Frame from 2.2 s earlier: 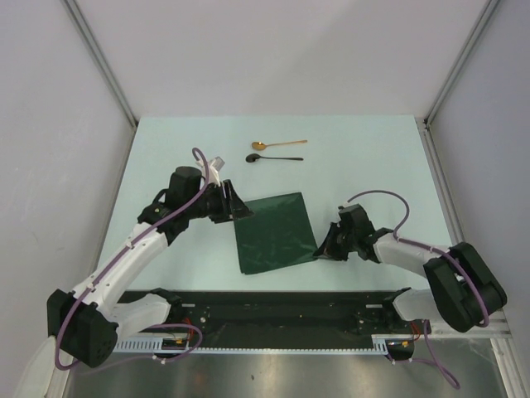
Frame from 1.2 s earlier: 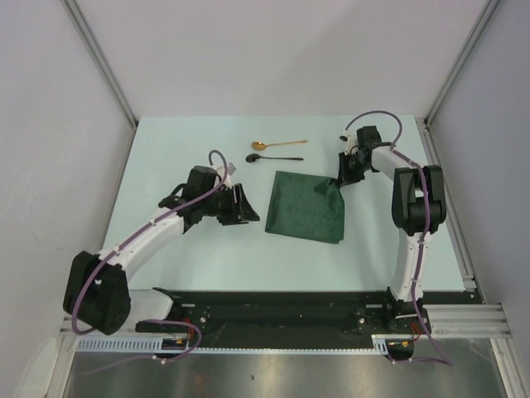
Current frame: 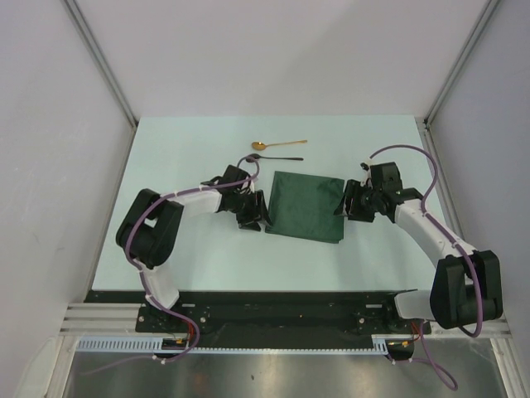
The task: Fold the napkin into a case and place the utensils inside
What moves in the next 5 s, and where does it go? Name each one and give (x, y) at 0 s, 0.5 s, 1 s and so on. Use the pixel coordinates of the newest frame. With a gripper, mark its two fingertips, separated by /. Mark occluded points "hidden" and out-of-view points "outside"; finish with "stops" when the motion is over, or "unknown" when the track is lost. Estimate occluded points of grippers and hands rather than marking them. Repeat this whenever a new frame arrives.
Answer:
dark green napkin: (306, 206) (306, 206) (306, 207) (293, 219) (287, 226) stops
robot's left gripper: (261, 229)/(273, 226) (265, 229)/(273, 227) (269, 230)/(269, 230) (257, 254)/(257, 254) (250, 258)/(258, 253) (241, 260)/(251, 256) (241, 252)/(250, 248) (250, 229)/(254, 227) (252, 245)/(254, 245) (250, 249)/(252, 249) (251, 252)/(253, 251)
robot's right gripper: (335, 214)/(348, 217) (336, 216)/(348, 220) (338, 218)/(350, 221) (333, 243)/(342, 246) (325, 248)/(332, 250) (325, 247)/(329, 249) (327, 247)/(327, 247) (303, 228)/(303, 228) (265, 204)/(265, 204) (257, 200)/(257, 200) (255, 196)/(255, 196)

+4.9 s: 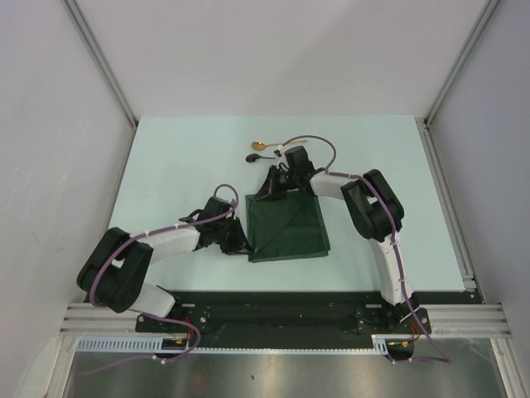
robot's left gripper: (251, 252)/(252, 251) (252, 252)/(253, 252) (252, 253)/(254, 252) (242, 249)/(250, 246) (265, 197)/(268, 196) (259, 201)/(261, 200) (270, 204)/(274, 203) (263, 246)/(264, 246) (255, 256)/(256, 256) (238, 212)/(246, 209) (185, 199)/(202, 189)
robot's right gripper: (256, 198)/(256, 198) (254, 194)/(254, 194) (253, 195)/(253, 195) (257, 171)/(260, 173) (310, 192)/(312, 194) (308, 192)/(310, 193) (305, 190)/(306, 191) (304, 189)/(305, 190) (304, 188)/(304, 189) (304, 178)/(313, 182) (253, 220)/(270, 215)

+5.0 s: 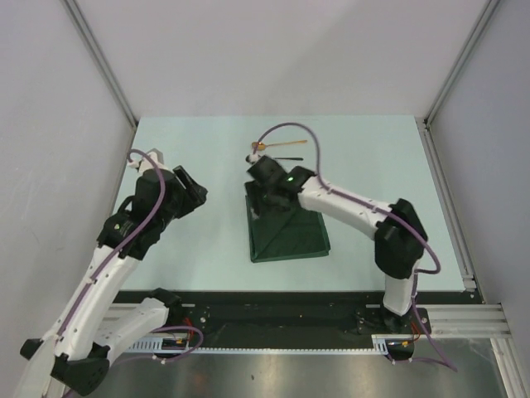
robot's left gripper: (189, 198)/(205, 189) (175, 203)/(192, 193) (181, 204)/(198, 196) (182, 204)/(198, 196) (181, 205)/(198, 197) (182, 207)/(199, 199) (203, 214)/(219, 203) (224, 218)/(240, 204) (238, 216)/(254, 205) (242, 212)/(257, 202) (245, 209)/(259, 199)
robot's right gripper: (256, 215)/(273, 211) (242, 250)/(259, 242) (244, 254)/(256, 247) (250, 257)/(260, 252) (253, 259)/(262, 254) (260, 257)/(262, 255) (260, 254)/(260, 254) (263, 252)/(263, 252) (262, 247)/(262, 247) (263, 241)/(263, 241) (263, 235)/(263, 235)

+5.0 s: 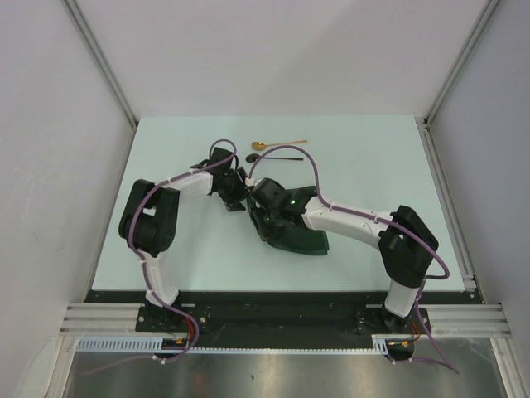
dark green napkin: (290, 220) (290, 220) (283, 222) (241, 227) (175, 215) (208, 221) (237, 230) (258, 236) stops
robot's left gripper: (245, 209)/(259, 199) (252, 205)/(258, 199) (250, 203)/(250, 203) (213, 183)/(213, 183) (166, 163)/(166, 163) (248, 196)/(248, 196) (280, 203)/(280, 203) (278, 191)/(295, 187) (267, 175)/(290, 171) (253, 220)/(269, 219) (250, 236)/(262, 235)
robot's right gripper: (263, 235)/(263, 235) (265, 235)/(265, 235) (261, 239)/(261, 239) (212, 238)/(212, 238) (157, 236)/(157, 236) (248, 254)/(248, 254) (282, 255)/(282, 255) (294, 263)/(304, 264) (303, 235)/(316, 238) (296, 252)/(306, 252) (296, 256)/(300, 256)

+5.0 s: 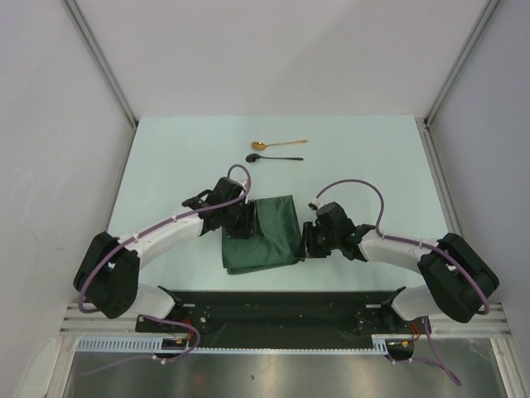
dark green napkin: (261, 235) (261, 235) (262, 237) (263, 239) (263, 239) (263, 239) (263, 239) (263, 239) (263, 239) (266, 239) (271, 240)
robot's left gripper: (250, 237)/(263, 235) (242, 253)/(246, 253) (245, 264)/(247, 263) (241, 265)/(248, 264) (225, 243)/(236, 240) (199, 217)/(212, 208) (162, 212)/(179, 194) (155, 215)/(171, 195) (156, 215)/(173, 195) (161, 216)/(178, 197) (191, 219)/(209, 205)
robot's right gripper: (295, 256)/(300, 256) (297, 255)/(302, 255) (303, 261)/(305, 261) (301, 261)/(308, 261) (302, 261)/(306, 262) (296, 236)/(312, 235) (226, 228)/(244, 225) (222, 244)/(235, 242) (224, 248)/(233, 246) (232, 246)/(232, 246) (244, 243)/(244, 243)

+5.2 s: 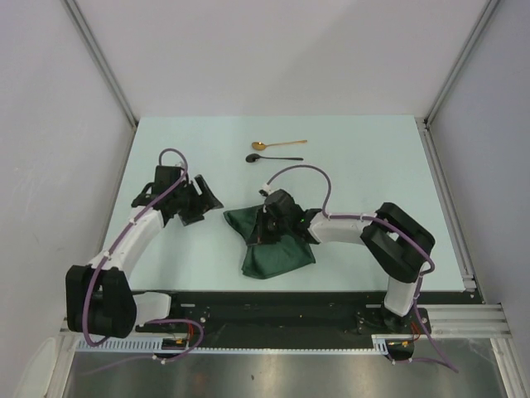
dark green napkin: (272, 240) (278, 238) (284, 236) stops
robot's left gripper: (205, 217)/(222, 206) (223, 219)/(235, 214) (239, 221)/(242, 220) (248, 223)/(250, 222) (255, 212)/(257, 211) (243, 218)/(243, 218) (256, 225)/(256, 225) (265, 216)/(265, 216) (271, 218)/(271, 218) (247, 206)/(257, 203) (236, 219)/(245, 217)
robot's right gripper: (249, 242)/(249, 242) (267, 237)/(267, 237) (277, 237)/(277, 237) (282, 234)/(282, 234) (284, 233)/(284, 233) (284, 232)/(284, 232) (284, 230)/(284, 230) (284, 229)/(287, 230) (284, 235)/(293, 235) (286, 240)/(292, 240) (287, 241)/(289, 241)

